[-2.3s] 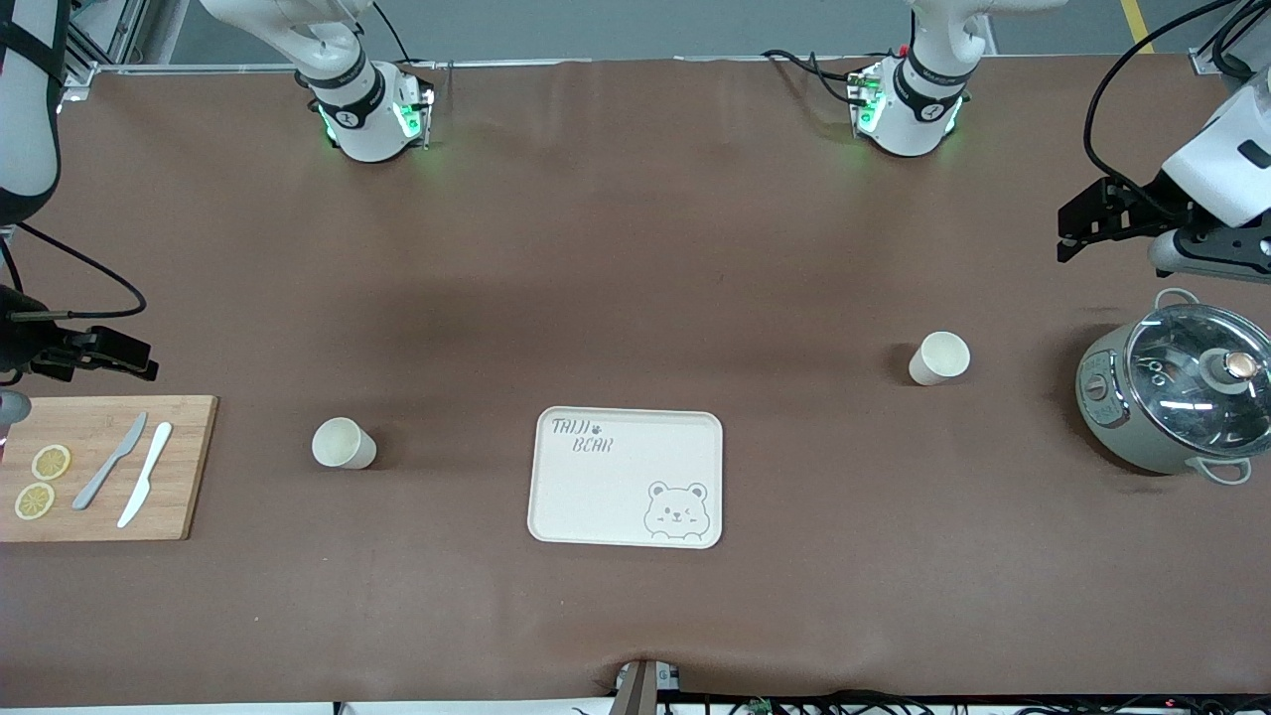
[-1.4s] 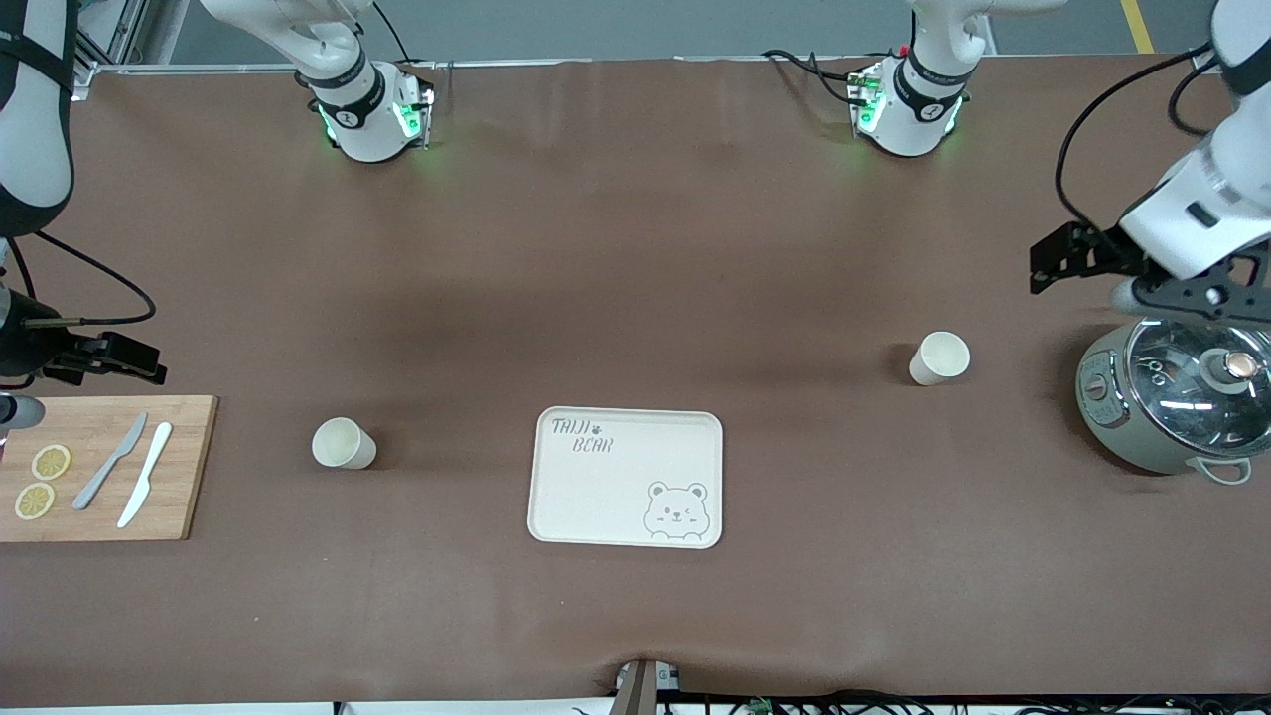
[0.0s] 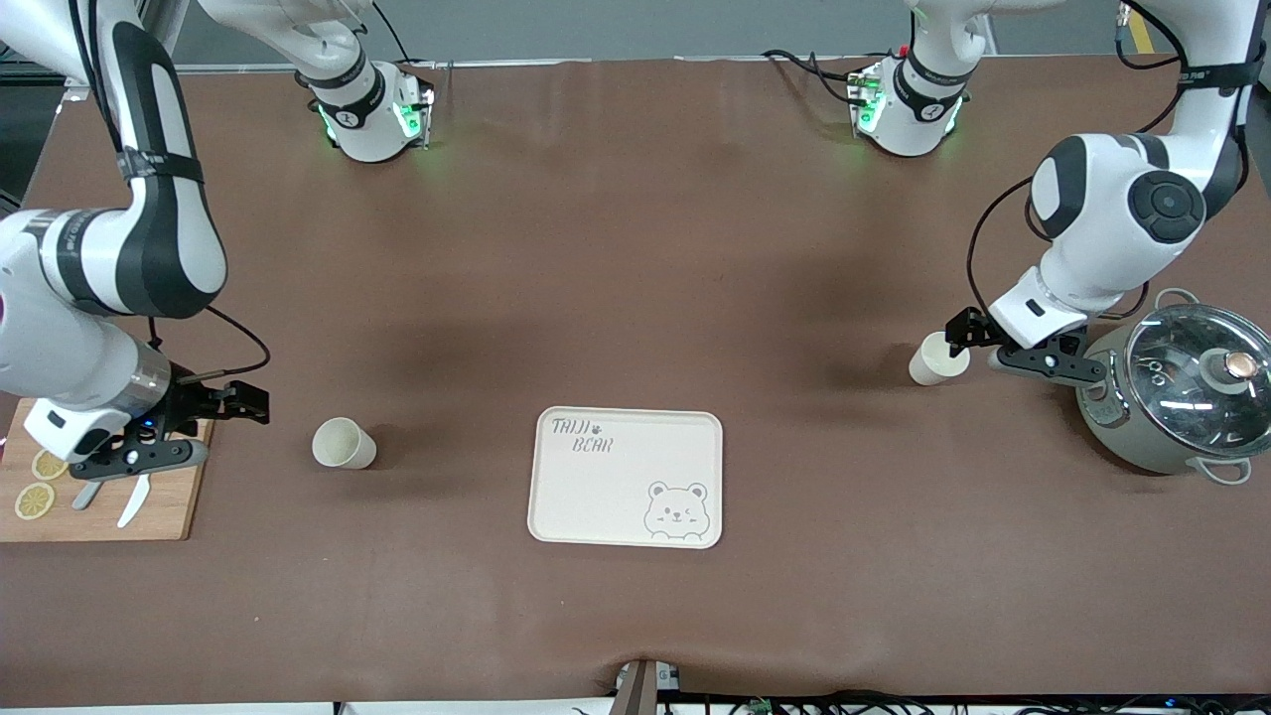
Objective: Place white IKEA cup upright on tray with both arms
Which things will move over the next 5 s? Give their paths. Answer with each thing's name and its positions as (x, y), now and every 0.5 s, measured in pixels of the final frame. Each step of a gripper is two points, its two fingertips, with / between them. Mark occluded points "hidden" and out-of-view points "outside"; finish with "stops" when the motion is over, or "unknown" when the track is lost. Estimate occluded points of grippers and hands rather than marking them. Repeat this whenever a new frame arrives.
white cup: (939, 360) (939, 360) (939, 360) (939, 360) (938, 363) (933, 375) (892, 395) (840, 407) (778, 418) (729, 418) (703, 421)
robot's left gripper: (953, 354)/(1014, 365) (947, 348)/(1004, 358) (943, 354)/(997, 365) (941, 356)/(990, 366) (959, 361)/(969, 363) (954, 382)/(957, 382) (914, 402)/(917, 402) (864, 408)/(867, 408) (795, 422)/(798, 422) (744, 421)/(746, 420) (720, 420)/(723, 419)
robot's right gripper: (200, 429)/(265, 418) (224, 442)/(284, 425) (238, 452)/(296, 435) (250, 464)/(307, 447) (255, 466)/(310, 449) (267, 467)/(321, 451) (273, 467)/(327, 452) (281, 468)/(334, 452) (289, 470)/(341, 453) stops

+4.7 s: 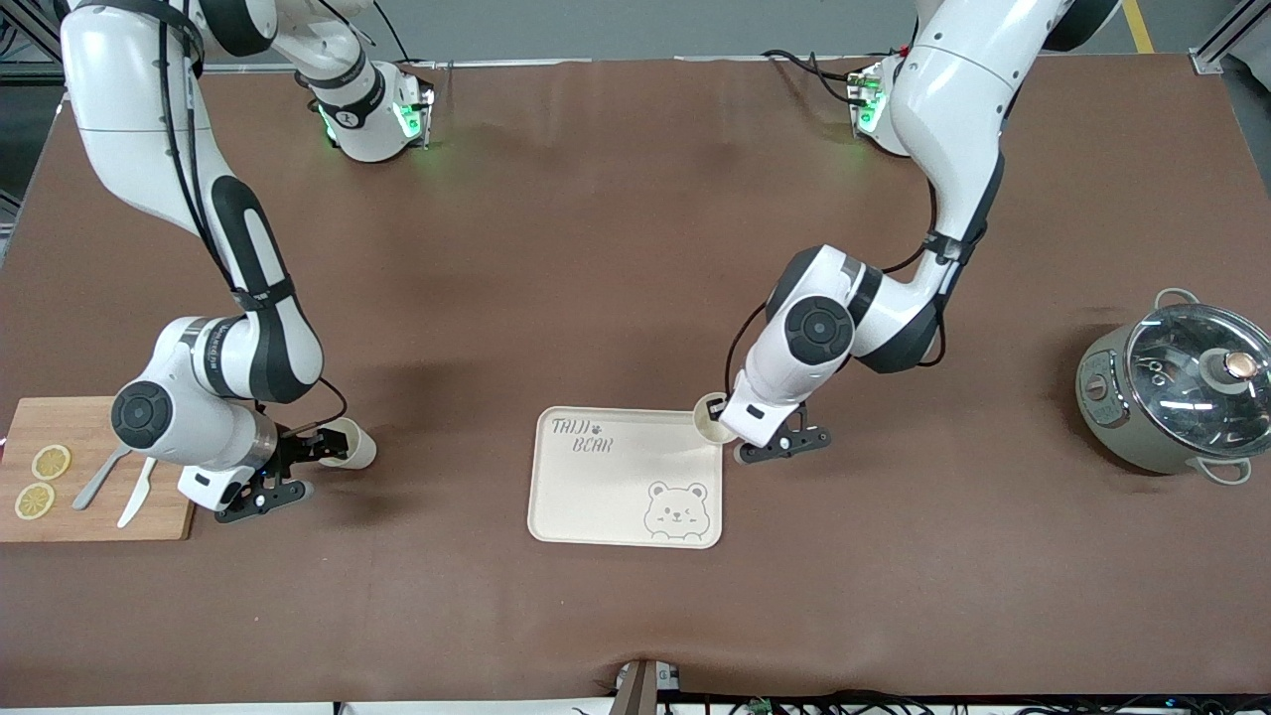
white cup: (344, 445) (344, 445) (344, 450) (344, 454) (345, 456) (367, 454) (420, 445) (467, 442) (506, 446) (546, 449) (572, 452)
white cup: (717, 417) (697, 423) (690, 434) (689, 440) stops
robot's left gripper: (734, 419)/(736, 418) (714, 424)/(717, 424) (704, 437)/(706, 436) (702, 439)/(705, 438) (711, 444)/(714, 444) (711, 444)/(715, 443) (695, 453)/(734, 445) (686, 453)/(737, 442) (692, 441)/(745, 428) (716, 429)/(772, 414) (800, 425)/(862, 412)
robot's right gripper: (290, 472)/(342, 454) (301, 470)/(344, 456) (321, 466)/(330, 462) (325, 465)/(327, 464) (323, 466)/(325, 465) (326, 466)/(328, 466) (365, 458)/(367, 458) (479, 424)/(482, 425) (525, 427)/(527, 428) (542, 444)/(544, 445) (557, 450)/(559, 451)

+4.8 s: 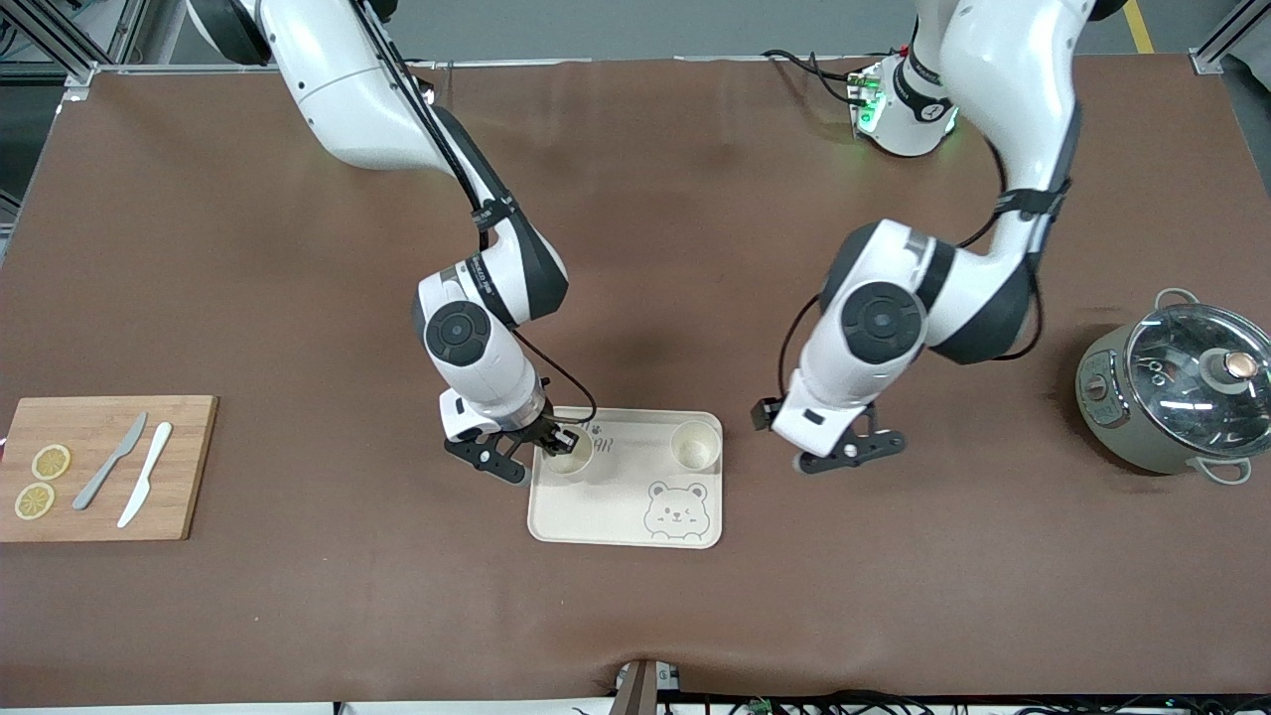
robot's left gripper: (771, 424)/(831, 410) (848, 428)/(914, 419) (930, 418)/(998, 417) (974, 412)/(1043, 412) (995, 380)/(1068, 380) (1023, 341)/(1102, 340) (1047, 299)/(1131, 299) (1042, 275)/(1126, 276) (1042, 258)/(1126, 260) (1056, 258)/(1143, 263) (1062, 260)/(1150, 268)
robot's right gripper: (553, 449)/(554, 450) (561, 451)/(563, 452) (567, 453)/(569, 453) (563, 452)/(573, 456) (543, 443)/(587, 462) (538, 446)/(585, 465) (526, 444)/(575, 464) (424, 406)/(482, 427) (295, 371)/(360, 386) (190, 376)/(257, 382) (141, 375)/(210, 378)

